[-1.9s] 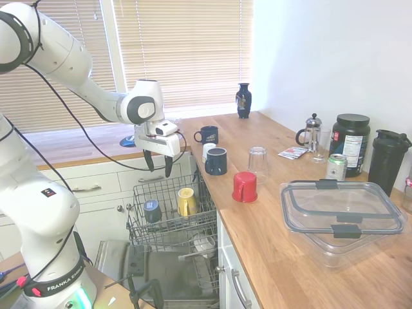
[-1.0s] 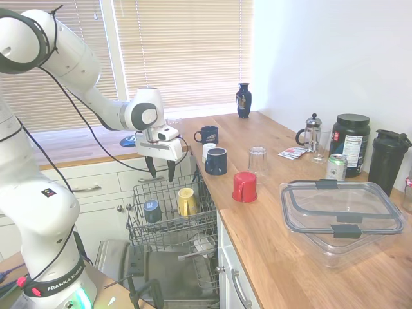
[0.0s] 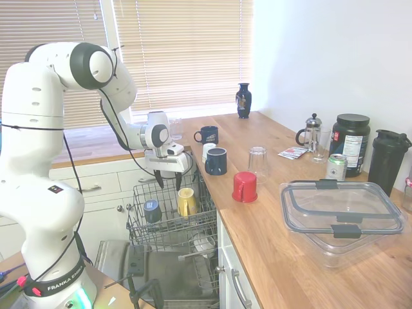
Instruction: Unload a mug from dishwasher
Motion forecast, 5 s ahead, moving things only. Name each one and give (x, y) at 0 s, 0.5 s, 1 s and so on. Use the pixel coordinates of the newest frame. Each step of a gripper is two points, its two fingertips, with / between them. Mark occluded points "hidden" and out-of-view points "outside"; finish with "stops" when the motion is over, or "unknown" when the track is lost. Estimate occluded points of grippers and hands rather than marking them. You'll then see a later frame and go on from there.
yellow mug: (187, 202) (187, 202) (187, 202) (187, 202) (187, 202) (187, 202) (188, 202) (189, 202) (190, 202) (190, 200) (187, 192)
gripper: (178, 189)/(164, 187) (182, 195)/(168, 193) (185, 202)/(170, 200) (186, 207)/(172, 205) (192, 208)/(178, 205) (193, 209)/(179, 207) (193, 209)/(178, 207) (189, 208)/(180, 207) (187, 208)/(184, 208) (186, 208)/(184, 207) (186, 199)/(184, 198)

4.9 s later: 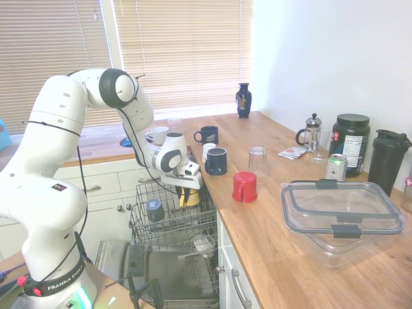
yellow mug: (189, 194) (182, 186) (181, 177) (186, 168) (191, 162) (188, 145) (187, 132) (190, 130) (195, 132) (196, 136) (199, 139)
gripper: (185, 200)/(183, 199) (177, 191)/(175, 191) (178, 181)/(176, 181) (181, 174)/(179, 174) (185, 168)/(183, 167) (184, 150)/(182, 150) (183, 138)/(181, 139) (186, 137)/(184, 137) (190, 136)/(188, 136) (192, 142)/(190, 143) (196, 147)/(194, 147)

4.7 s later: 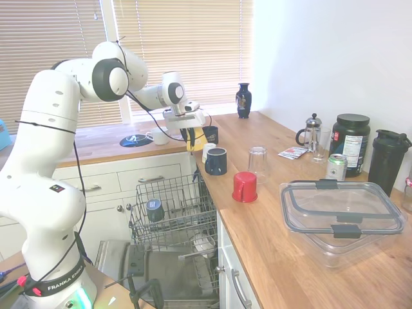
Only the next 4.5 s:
yellow mug: (196, 138) (201, 140) (205, 142) (208, 142) (211, 142) (213, 140) stops
gripper: (193, 145)/(191, 145) (197, 148)/(195, 148) (202, 148)/(200, 148) (205, 149)/(203, 148) (209, 149)/(207, 149) (212, 147)/(205, 147) (212, 136)/(198, 136) (199, 143)/(184, 144) (187, 154)/(172, 155) (186, 167)/(171, 167)

